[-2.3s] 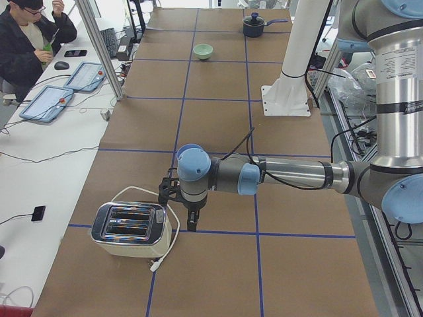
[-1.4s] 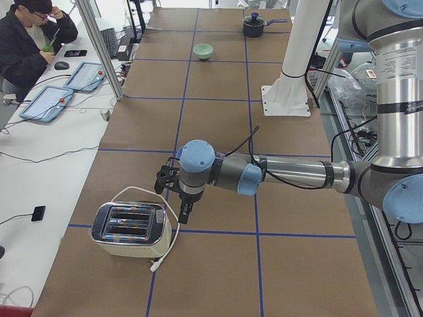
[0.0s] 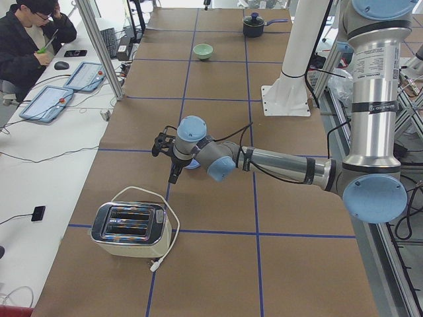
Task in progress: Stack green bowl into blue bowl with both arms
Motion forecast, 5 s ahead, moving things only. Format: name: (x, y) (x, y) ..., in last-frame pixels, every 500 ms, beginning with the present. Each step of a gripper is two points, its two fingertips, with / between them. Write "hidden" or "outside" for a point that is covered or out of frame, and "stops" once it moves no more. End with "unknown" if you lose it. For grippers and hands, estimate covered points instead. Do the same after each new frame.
blue bowl: (190, 157) (190, 157) (190, 157) (192, 145) (196, 124) (200, 103) (203, 93) (206, 93) stops
robot's left gripper: (173, 180)/(180, 162) (185, 175)/(189, 159) (185, 173)/(187, 164) (186, 163)/(186, 163) (187, 138)/(187, 137) (197, 109)/(197, 109) (203, 102)/(203, 101) (206, 102)/(206, 101) (207, 102)/(207, 101) (206, 100)/(207, 93) (199, 98)/(202, 86)

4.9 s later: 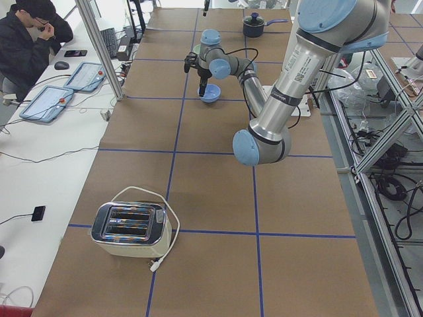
green bowl: (203, 52) (203, 52) (203, 52) (203, 52) (203, 52) (202, 51) (201, 51) (201, 51) (201, 60) (202, 75) (204, 84)
robot's left gripper: (201, 97)/(203, 85) (183, 118)/(190, 105) (156, 177)/(170, 159) (169, 235)/(182, 210) (180, 248)/(192, 221) (181, 249)/(192, 222) (180, 249)/(192, 223) (180, 249)/(192, 223) (181, 249)/(192, 223) (184, 251)/(195, 224) (186, 253)/(197, 227)
robot's right gripper: (204, 17)/(204, 13) (204, 25)/(206, 21) (206, 36)/(207, 30) (207, 39)/(207, 33) (204, 46)/(204, 40) (203, 48)/(204, 44) (203, 47)/(203, 46) (202, 46)/(202, 46) (194, 50)/(194, 50) (197, 65)/(198, 65) (210, 81)/(210, 81)

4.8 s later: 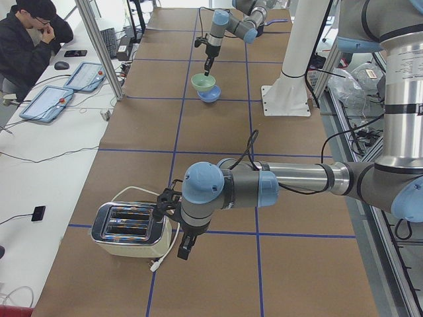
green bowl: (203, 83) (206, 86) (210, 89) stops
robot's left gripper: (185, 252)/(196, 226) (186, 254)/(197, 227) (185, 254)/(197, 227) (185, 254)/(197, 227) (185, 254)/(197, 227) (185, 254)/(197, 227) (186, 254)/(197, 227) (185, 248)/(190, 220) (179, 230)/(184, 205) (181, 222)/(187, 199) (191, 230)/(196, 206)
robot's right gripper: (206, 76)/(206, 76) (212, 82)/(212, 82) (212, 83)/(212, 83) (212, 84)/(212, 83) (212, 84)/(212, 84) (211, 84)/(212, 83) (203, 79)/(206, 74) (187, 55)/(190, 49) (188, 33)/(189, 27) (208, 13)/(208, 7) (219, 9)/(220, 3)

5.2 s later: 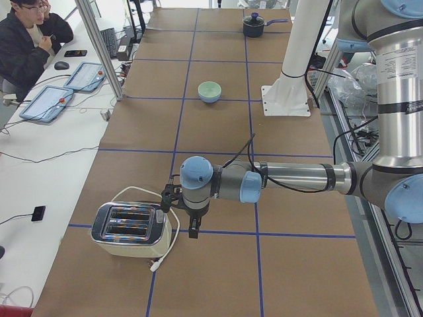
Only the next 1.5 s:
robot's left gripper: (194, 233)/(199, 209) (199, 236)/(203, 212) stops

